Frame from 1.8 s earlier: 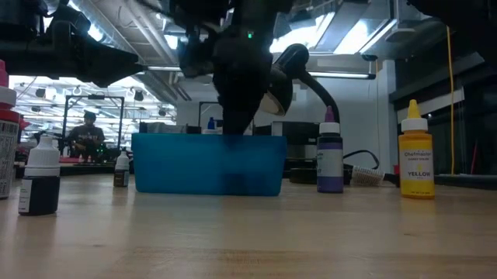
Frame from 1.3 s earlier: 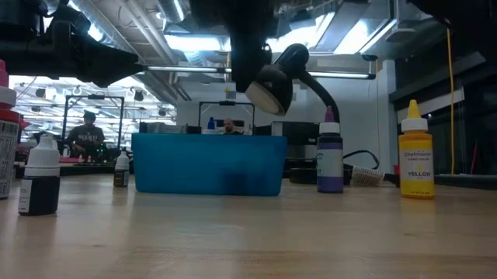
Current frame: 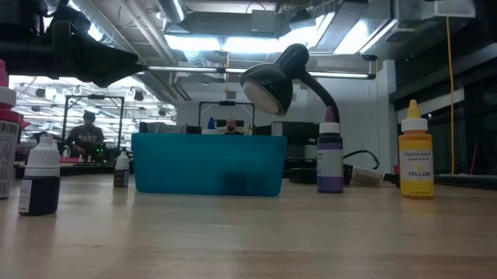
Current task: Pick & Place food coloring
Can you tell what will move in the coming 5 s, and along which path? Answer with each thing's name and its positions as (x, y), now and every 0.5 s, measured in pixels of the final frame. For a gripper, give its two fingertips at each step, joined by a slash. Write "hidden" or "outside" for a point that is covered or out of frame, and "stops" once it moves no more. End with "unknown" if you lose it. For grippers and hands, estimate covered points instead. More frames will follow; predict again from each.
small red dropper bottle: hidden hidden hidden hidden hidden hidden hidden (298, 49) (247, 92) (248, 125) (250, 157)
robot's right gripper: outside outside outside outside outside outside (416, 9)/(407, 23) (285, 47)/(284, 53) (235, 104)/(235, 107) (241, 146)/(242, 146) (242, 164)/(242, 163)

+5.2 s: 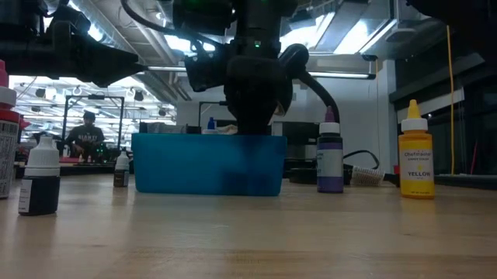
robot's right gripper: (243, 164)/(243, 163) (242, 163)/(242, 162) (241, 151)/(241, 152) (240, 78)/(240, 86) (304, 5)/(306, 29) (358, 6)/(365, 21) (450, 38)/(455, 44) (495, 74)/outside outside outside outside

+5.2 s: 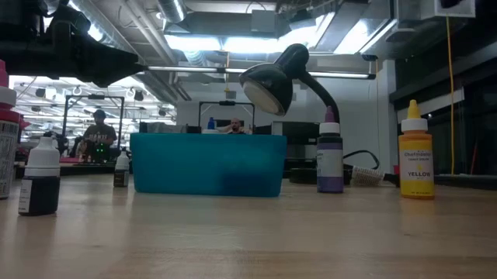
red-orange food coloring bottle: hidden (443, 72) (330, 57) (267, 87) (259, 115) (259, 140) (263, 151) stops
robot's right gripper: outside (427, 45)/(429, 58) (321, 36)/(327, 48) (262, 70)/(270, 77) (252, 99)/(260, 103) (253, 124)/(260, 125) (256, 137)/(263, 137) (256, 138)/(267, 138) (256, 131)/(268, 131) (258, 102)/(269, 104) (287, 52)/(296, 60)

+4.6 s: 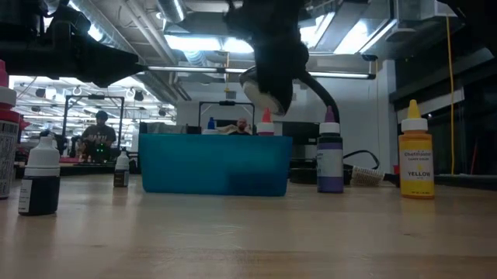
yellow food coloring bottle: (416, 153) (416, 153) (416, 153) (416, 153) (416, 153) (412, 153) (401, 125) (344, 83) (295, 94) (274, 114) (271, 133)
robot's right gripper: (262, 95)/(273, 96) (292, 43)/(303, 54) (344, 44)/(358, 53) (398, 87)/(412, 93) (406, 136)/(420, 139) (404, 137)/(412, 139) (395, 107)/(400, 111) (345, 64)/(348, 72) (281, 71)/(286, 78) (269, 96)/(274, 101) (268, 116)/(273, 120)

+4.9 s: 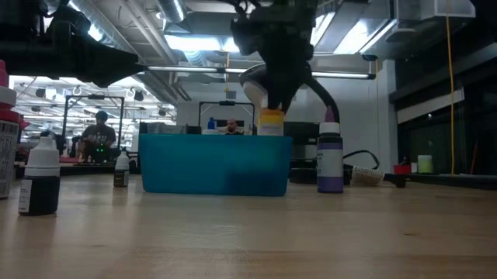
yellow food coloring bottle: (271, 129) (270, 147) (265, 150) stops
robot's right gripper: (270, 112)/(274, 116) (270, 131)/(275, 133) (265, 131)/(271, 135) (266, 112)/(273, 118) (308, 94)/(311, 99) (321, 100)/(324, 98) (335, 73)/(340, 73) (336, 90)/(345, 94) (331, 111)/(335, 119) (333, 131)/(335, 135) (335, 132)/(331, 133)

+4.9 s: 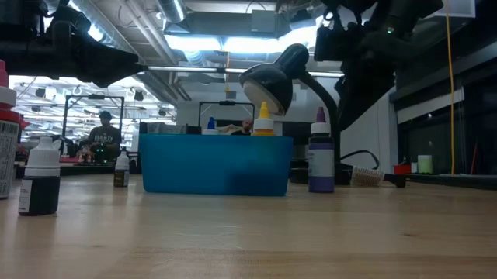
purple food coloring bottle: (322, 153) (322, 153) (322, 153) (320, 134) (298, 97) (248, 80) (230, 107) (233, 142) (237, 150) stops
robot's right gripper: (336, 132)/(333, 134) (322, 131)/(319, 132) (313, 137)/(311, 136) (311, 130)/(311, 132) (302, 54)/(303, 61) (233, 17)/(235, 26) (222, 94)/(224, 96) (224, 120)/(226, 121) (226, 132)/(229, 131) (215, 104)/(221, 108) (196, 85)/(214, 94)

